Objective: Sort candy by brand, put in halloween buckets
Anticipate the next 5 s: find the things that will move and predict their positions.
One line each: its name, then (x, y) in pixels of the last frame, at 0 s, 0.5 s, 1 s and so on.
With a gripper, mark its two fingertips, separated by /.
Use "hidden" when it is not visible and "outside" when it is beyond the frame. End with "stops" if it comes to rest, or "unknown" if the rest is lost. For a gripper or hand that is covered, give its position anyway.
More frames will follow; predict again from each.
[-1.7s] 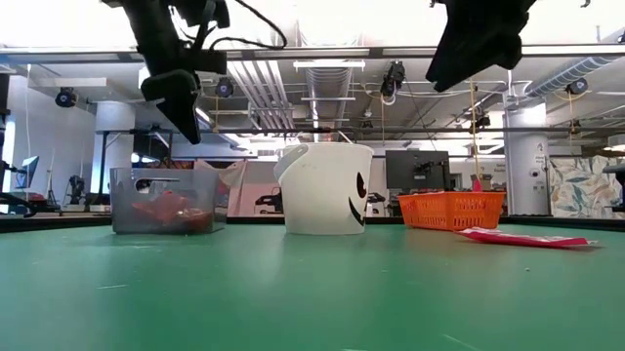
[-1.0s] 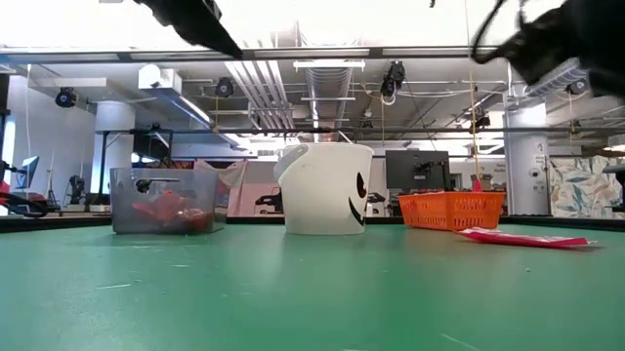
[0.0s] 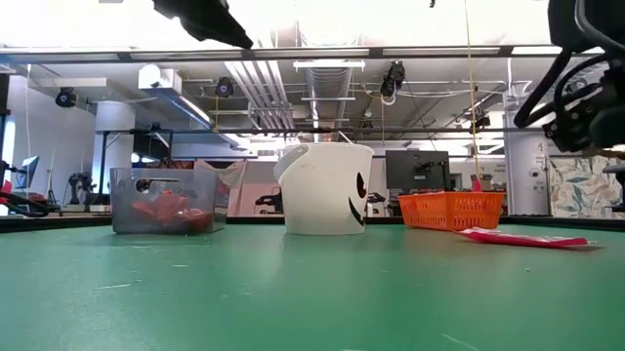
red candy packet: (522, 238) (522, 238) (522, 238) (522, 238) (522, 238) (522, 238) (522, 238) (514, 235) (483, 197) hidden hidden
left gripper: (251, 48)/(248, 45) (257, 45)/(254, 42) (263, 42)/(260, 39) (267, 40)/(264, 37) (266, 41)/(263, 39) (266, 42)/(263, 40) (266, 46)/(263, 44) stops
right gripper: outside outside outside (366, 112)/(361, 109) (437, 152)/(426, 146) (488, 194)/(473, 186) (487, 214)/(472, 206) (478, 242)/(472, 239) (460, 200)/(455, 197) (454, 181)/(447, 177) (452, 168)/(441, 163)

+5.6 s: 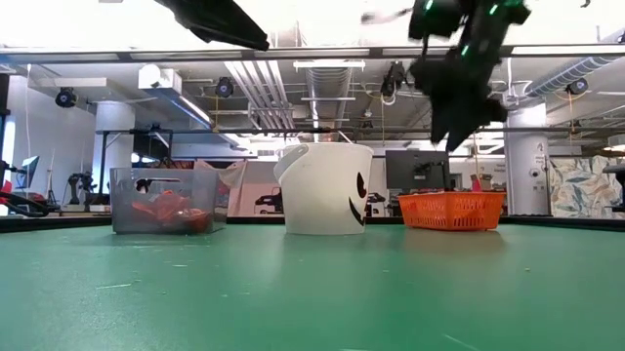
yellow candy bag: hidden hidden hidden hidden hidden (412, 243) (387, 242) (387, 242) (375, 240) (361, 171) (338, 87)
left gripper: (268, 50)/(265, 47) (268, 48)/(265, 46) (268, 48)/(265, 46) (268, 46)/(266, 43) (270, 42)/(267, 39) (271, 37)/(269, 34) (257, 17)/(254, 14) outside outside outside outside
right gripper: (449, 152)/(435, 145) outside outside outside outside (438, 62)/(441, 57) (394, 137)/(393, 131) (365, 222)/(369, 206) (355, 237)/(363, 227) (351, 166)/(355, 163) (334, 72)/(343, 73)

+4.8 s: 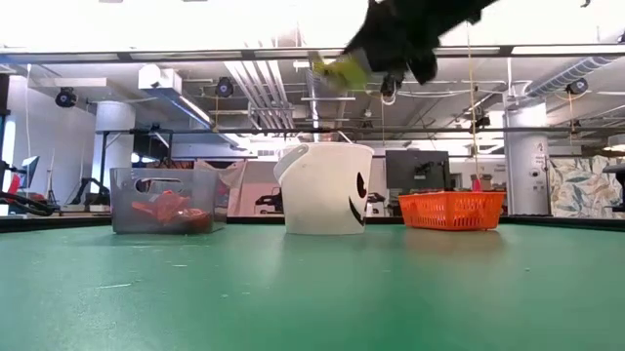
yellow candy bag: (342, 72) (333, 108) hidden hidden hidden hidden hidden hidden hidden hidden hidden
left gripper: outside outside outside outside (145, 8)/(142, 6) (159, 68)/(156, 66) (165, 94)/(162, 91) (166, 98)/(163, 96) stops
right gripper: (342, 60)/(345, 59) (323, 90)/(341, 96) (324, 50)/(331, 46) (330, 19)/(328, 5) (426, 8)/(429, 5) (465, 24)/(468, 18) (477, 35)/(480, 29) (481, 61)/(485, 55) (489, 94)/(492, 89) stops

